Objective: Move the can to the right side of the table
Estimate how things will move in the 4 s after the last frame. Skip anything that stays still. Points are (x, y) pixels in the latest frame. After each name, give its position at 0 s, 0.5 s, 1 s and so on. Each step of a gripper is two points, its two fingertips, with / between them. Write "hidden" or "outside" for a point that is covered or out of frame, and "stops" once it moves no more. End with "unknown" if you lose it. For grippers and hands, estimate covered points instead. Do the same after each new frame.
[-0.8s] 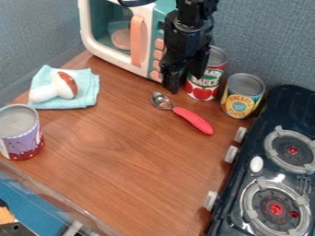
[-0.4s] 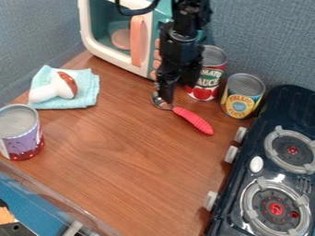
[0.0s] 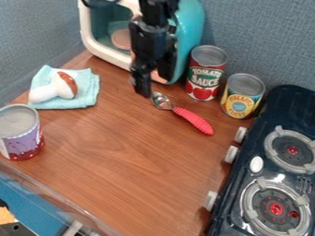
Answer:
purple cherry can: (19, 132) (19, 132) (19, 132) (19, 132) (20, 132) (21, 132) (58, 141) (104, 153) (150, 165)
black robot gripper: (146, 97)/(169, 82) outside outside outside outside (0, 142)/(18, 122) (35, 151)/(53, 131) (78, 162)/(96, 141) (121, 173)/(140, 152)

